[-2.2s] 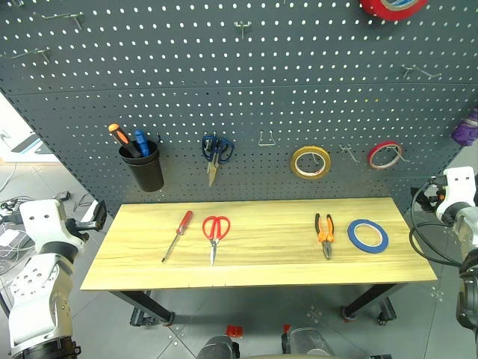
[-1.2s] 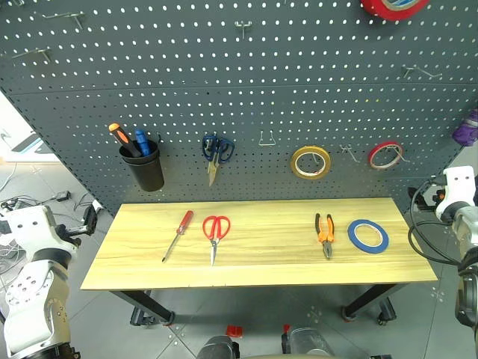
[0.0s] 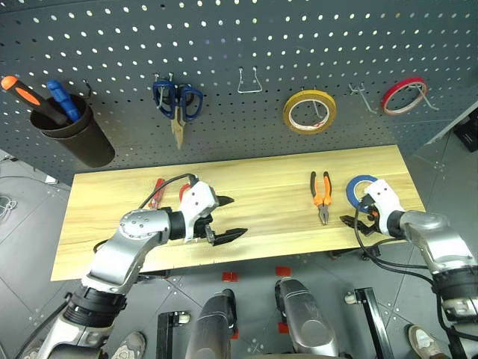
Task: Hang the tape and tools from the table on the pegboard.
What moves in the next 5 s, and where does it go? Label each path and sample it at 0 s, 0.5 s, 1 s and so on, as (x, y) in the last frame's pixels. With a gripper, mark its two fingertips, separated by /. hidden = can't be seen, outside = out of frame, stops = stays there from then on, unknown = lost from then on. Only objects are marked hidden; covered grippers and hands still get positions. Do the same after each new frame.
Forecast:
blue tape roll: (366, 194) (363, 191) (356, 181) (357, 140) (362, 101) (347, 100) (343, 97) (340, 98) (337, 97) (340, 97) (346, 98)
orange and black pliers: (322, 196) (322, 194) (320, 192) (318, 189) (317, 189) (315, 187) (313, 186) (311, 187) (286, 179) (258, 106) (241, 18)
red-handled scissors: (194, 205) (195, 202) (194, 201) (192, 202) (191, 202) (190, 202) (187, 203) (186, 204) (184, 204) (184, 203) (186, 201)
red-handled screwdriver: (152, 205) (152, 203) (151, 202) (148, 203) (147, 203) (145, 203) (142, 204) stops
left gripper: (248, 230)/(235, 200) (264, 233)/(253, 201) (273, 221)/(260, 188) (277, 195)/(259, 162) (265, 194)/(246, 162) (236, 202)/(219, 173) (233, 203)/(218, 175) (233, 207)/(217, 178) (223, 202)/(202, 177) (216, 188)/(190, 165) (216, 175)/(187, 152)
right gripper: (340, 218)/(361, 199) (341, 203)/(357, 192) (337, 191)/(347, 185) (334, 157)/(341, 154) (329, 141)/(346, 138) (305, 178)/(335, 174) (300, 189)/(328, 185) (302, 189)/(319, 187) (280, 185)/(291, 183) (251, 120)/(261, 118) (233, 39)/(244, 37)

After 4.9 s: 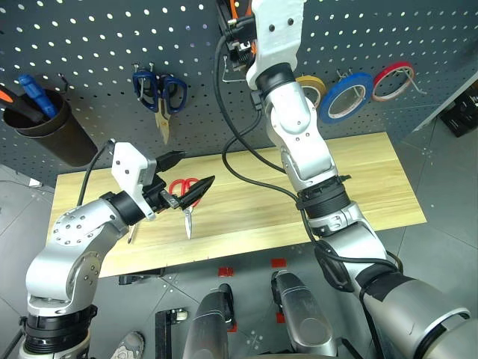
blue tape roll: (346, 98) (346, 98) (347, 98) (347, 98) (347, 98) (351, 99) (356, 101) (357, 102) (358, 106) (355, 109) (350, 107)
orange and black pliers: (240, 16) (241, 23) (238, 28) (237, 39) (237, 53) (241, 56) (250, 57) (252, 58) (255, 63) (253, 68) (245, 66)
red-handled scissors: (186, 201) (187, 200) (188, 200) (188, 200) (188, 200) (190, 199) (194, 198) (195, 198) (198, 199) (195, 203) (187, 211)
red-handled screwdriver: (139, 206) (140, 205) (141, 204) (141, 204) (141, 204) (144, 203) (150, 199) (152, 199) (156, 200) (157, 203) (151, 205)
left gripper: (215, 176)/(186, 153) (220, 172)/(192, 148) (221, 170)/(192, 147) (219, 168)/(189, 147) (216, 163)/(185, 147) (206, 192)/(175, 184) (199, 213)/(168, 209) (207, 208)/(177, 206) (206, 211)/(182, 209) (196, 216)/(190, 215) (186, 223)/(180, 222)
right gripper: (233, 37)/(244, 35) (232, 44)/(245, 42) (227, 45)/(246, 41) (219, 51)/(258, 39) (223, 98)/(261, 91) (223, 157)/(252, 142) (222, 233)/(237, 200) (220, 224)/(236, 193) (220, 227)/(237, 199) (220, 224)/(238, 196) (226, 214)/(243, 179)

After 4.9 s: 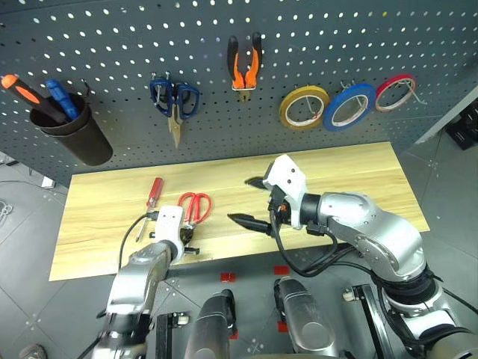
blue tape roll: (349, 107) (353, 107) (353, 107) (352, 106) (350, 106) (350, 106) (347, 102) (352, 95) (349, 92) (348, 93) (348, 105)
orange and black pliers: (244, 67) (249, 64) (248, 64) (247, 64) (246, 64) (245, 64) (240, 61) (240, 49) (235, 47) (235, 48) (244, 61)
red-handled scissors: (191, 216) (170, 190) (172, 159) (175, 129) (169, 121) (173, 117) (164, 111) (158, 102) (155, 100) (154, 100) (168, 105)
red-handled screwdriver: (151, 206) (151, 203) (150, 203) (149, 203) (148, 203) (148, 203) (145, 203) (140, 201) (135, 205) (135, 204) (100, 127)
left gripper: (190, 228)/(184, 227) (170, 205)/(164, 204) (171, 177)/(165, 176) (172, 149)/(167, 148) (165, 143)/(160, 142) (171, 135)/(165, 134) (180, 192)/(140, 189) (154, 191)/(121, 188) (144, 197)/(129, 196) (144, 196)/(136, 195) (112, 122)/(99, 118)
right gripper: (227, 215)/(244, 182) (222, 212)/(237, 168) (219, 199)/(238, 155) (217, 186)/(239, 141) (217, 180)/(240, 136) (211, 174)/(235, 129) (214, 189)/(237, 158) (199, 191)/(226, 165) (200, 189)/(225, 159) (194, 200)/(211, 160) (204, 178)/(220, 137)

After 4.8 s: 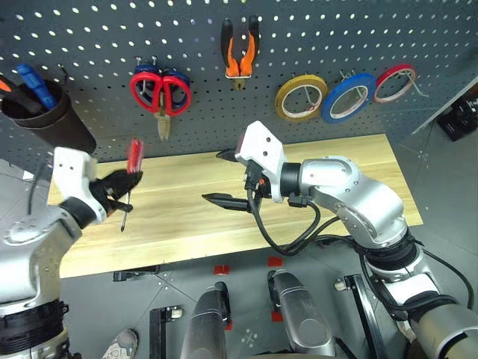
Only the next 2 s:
blue tape roll: (348, 98) (347, 114) (333, 115) (323, 117) (321, 121)
orange and black pliers: (240, 53) (251, 74) (235, 79) (223, 85) (223, 90)
red-handled scissors: (161, 100) (177, 112) (165, 120) (157, 128) (159, 132)
red-handled screwdriver: (131, 179) (52, 49) (35, 45) (55, 103) (65, 108)
left gripper: (143, 174)/(133, 171) (66, 45)/(48, 40) (44, 31)/(26, 28) (47, 39)/(1, 69) (45, 19)/(0, 52)
right gripper: (202, 195)/(216, 156) (208, 153)/(227, 110) (198, 137)/(220, 96) (198, 140)/(221, 98) (202, 144)/(225, 103)

